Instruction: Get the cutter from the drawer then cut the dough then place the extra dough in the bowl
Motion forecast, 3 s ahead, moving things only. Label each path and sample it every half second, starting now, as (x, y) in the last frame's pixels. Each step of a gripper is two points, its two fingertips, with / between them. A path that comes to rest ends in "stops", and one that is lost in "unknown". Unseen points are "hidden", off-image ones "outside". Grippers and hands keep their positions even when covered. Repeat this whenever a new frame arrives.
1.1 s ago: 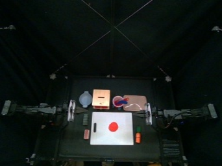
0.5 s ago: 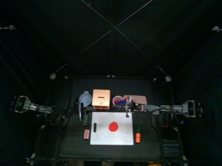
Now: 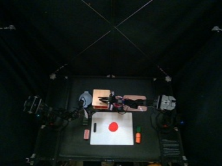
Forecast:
left gripper: (97, 111)/(97, 110) (100, 111)/(98, 110) (102, 111)/(99, 108) (102, 111)/(100, 107) (102, 109)/(101, 108) (103, 111)/(102, 110) (103, 113)/(102, 113)

